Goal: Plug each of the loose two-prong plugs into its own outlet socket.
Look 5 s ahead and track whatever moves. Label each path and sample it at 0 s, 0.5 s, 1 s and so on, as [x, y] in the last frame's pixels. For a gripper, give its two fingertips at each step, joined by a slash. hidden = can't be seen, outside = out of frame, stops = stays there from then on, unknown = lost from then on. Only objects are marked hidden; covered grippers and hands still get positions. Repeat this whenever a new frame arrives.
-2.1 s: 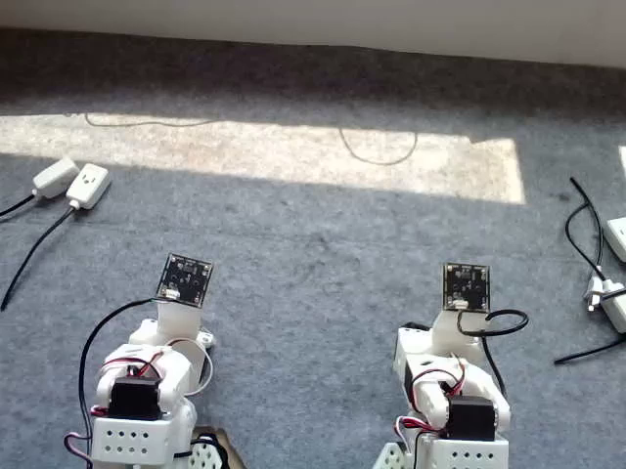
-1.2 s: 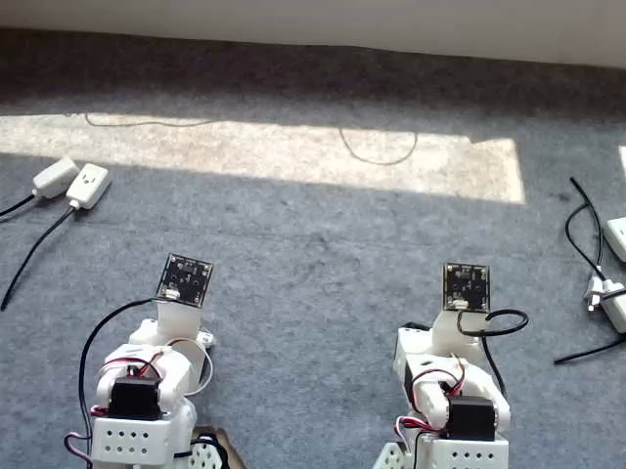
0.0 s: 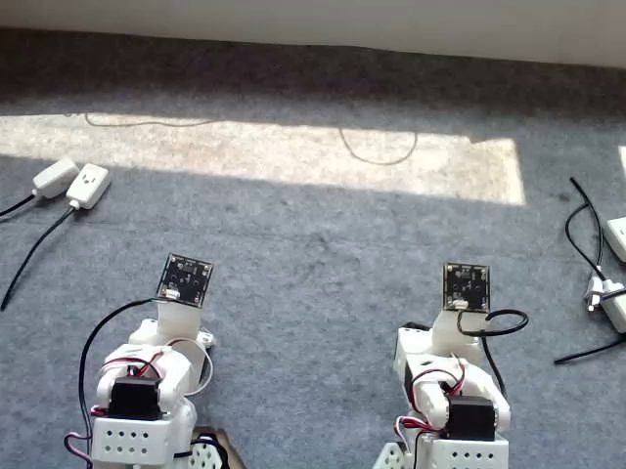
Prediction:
left gripper: [180, 369]/[170, 367] [180, 369]/[170, 367] [180, 369]/[170, 367] [180, 369]/[170, 367] [180, 369]/[170, 367] [180, 369]/[170, 367] [180, 369]/[170, 367] [190, 371]/[181, 367] stops
right gripper: [440, 371]/[450, 371] [440, 371]/[450, 371] [440, 371]/[450, 371] [440, 371]/[450, 371] [440, 371]/[450, 371] [440, 371]/[450, 371] [421, 371]/[430, 370] [420, 344]/[429, 344] [476, 320]/[486, 323] [545, 300]/[555, 304] outside

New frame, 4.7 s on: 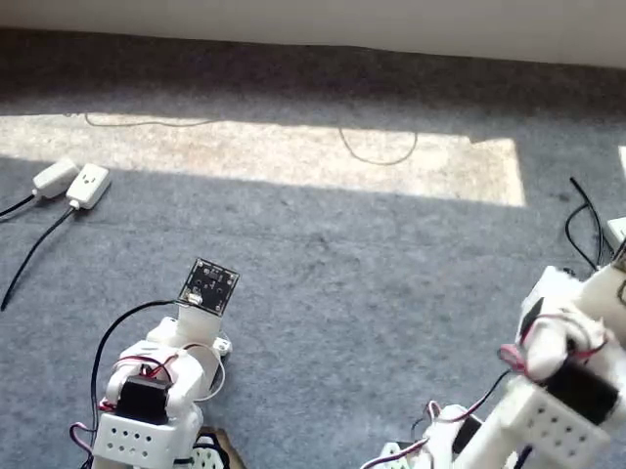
white outlet socket with black cord: [620, 238] [620, 238] [618, 239] [616, 240] [614, 240] hidden hidden hidden hidden [334, 242] [334, 277]
right gripper: [572, 291]/[583, 297] outside outside outside [602, 237]/[624, 248] [589, 196]/[618, 206] [488, 172]/[519, 178] [341, 168]/[374, 166] [314, 205]/[348, 199] [316, 253]/[349, 245] [318, 283]/[350, 275]

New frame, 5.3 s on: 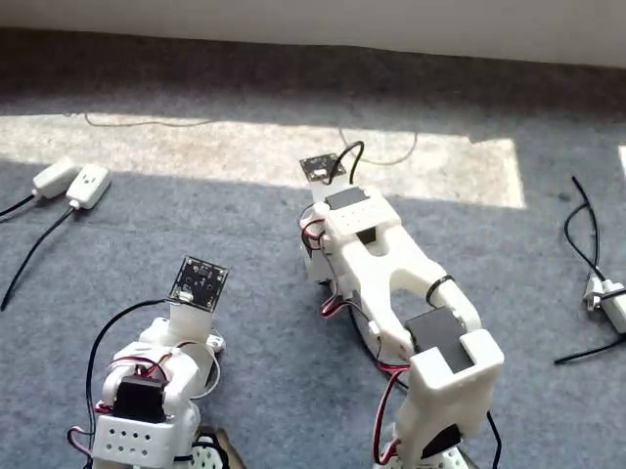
white outlet socket with black cord: [340, 277] [351, 273] [353, 273] [358, 271] [364, 270] stops
right gripper: [324, 283]/[356, 274] [352, 261]/[382, 253] [360, 254]/[385, 248] [375, 264]/[394, 260] [393, 278]/[407, 276] outside outside outside outside outside outside

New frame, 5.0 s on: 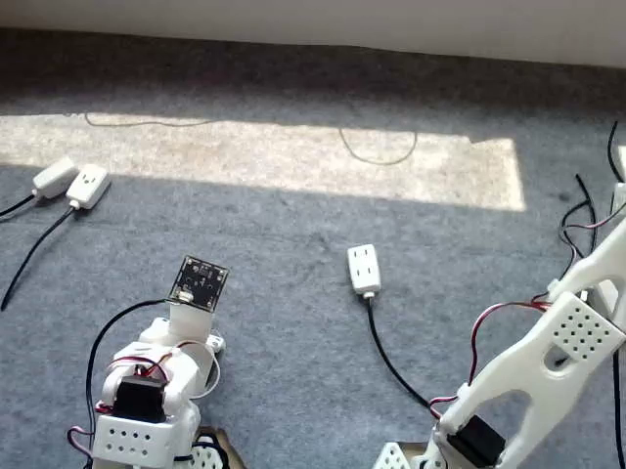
left gripper: [189, 370]/[180, 367] [189, 370]/[180, 367] [189, 370]/[180, 367] [189, 370]/[180, 367] [189, 370]/[180, 367] [163, 350]/[153, 340] [131, 324]/[118, 305] [99, 299]/[84, 271] [109, 337]/[94, 304] [122, 346]/[107, 315] [128, 341]/[117, 317]
right gripper: outside [548, 147]/[561, 151] [297, 186]/[310, 182] [149, 215]/[165, 202] [155, 227]/[180, 206] [234, 268]/[258, 252] [330, 317]/[352, 308] [426, 365]/[446, 363] [421, 382]/[439, 379] stops

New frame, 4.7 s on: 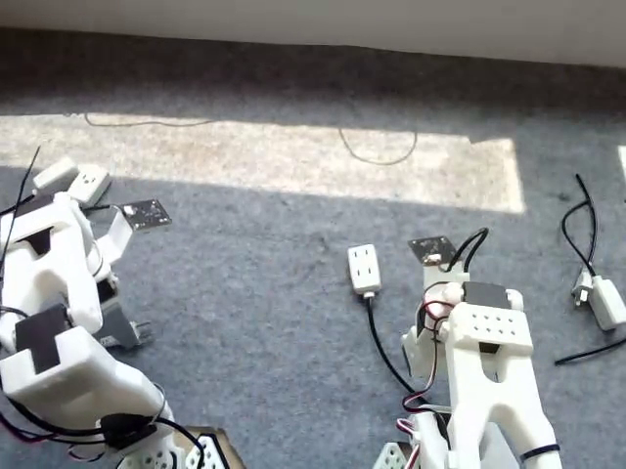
white two-prong plug with black cord: [126, 335] [123, 327] hidden [118, 312] [117, 315] [116, 314] [114, 301] [147, 284] [199, 272] [229, 271] [233, 271]
left gripper: [129, 347]/[115, 317] [127, 338]/[118, 317] [139, 304]/[133, 291] [133, 290]/[125, 268] [119, 313]/[108, 284] [112, 328]/[102, 303] [107, 319]/[100, 300] [137, 301]/[132, 284] [185, 287]/[182, 271] [208, 286]/[208, 267] [214, 285]/[215, 259]

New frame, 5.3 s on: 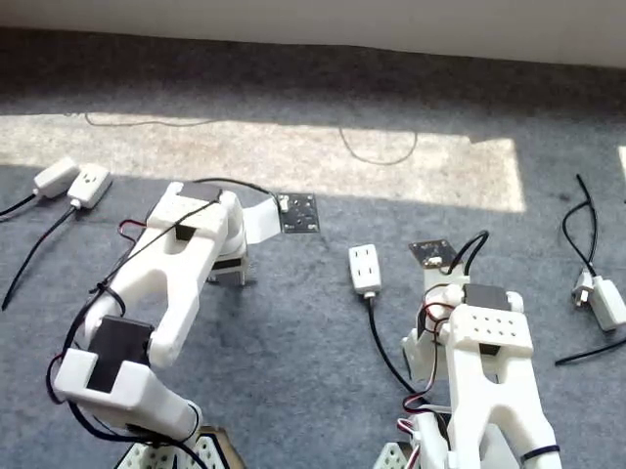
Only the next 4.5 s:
white two-prong plug with black cord: [233, 273] [244, 270] [244, 240] [253, 221] [276, 244] [297, 240] [306, 246] [313, 254] [317, 259] [326, 268]
left gripper: [228, 284]/[228, 257] [232, 286]/[232, 265] [232, 256]/[230, 240] [246, 235]/[236, 220] [281, 250]/[264, 237] [313, 237]/[294, 226] [324, 242]/[306, 230] [331, 250]/[313, 239] [335, 255]/[318, 243] [344, 266]/[328, 253]
right gripper: [420, 385]/[437, 382] [420, 385]/[437, 382] [420, 385]/[437, 382] [423, 376]/[439, 374] [424, 358]/[437, 356] [411, 344]/[422, 341] [403, 304]/[412, 301] [396, 258]/[402, 255] [342, 287]/[347, 283] [297, 309]/[302, 302]

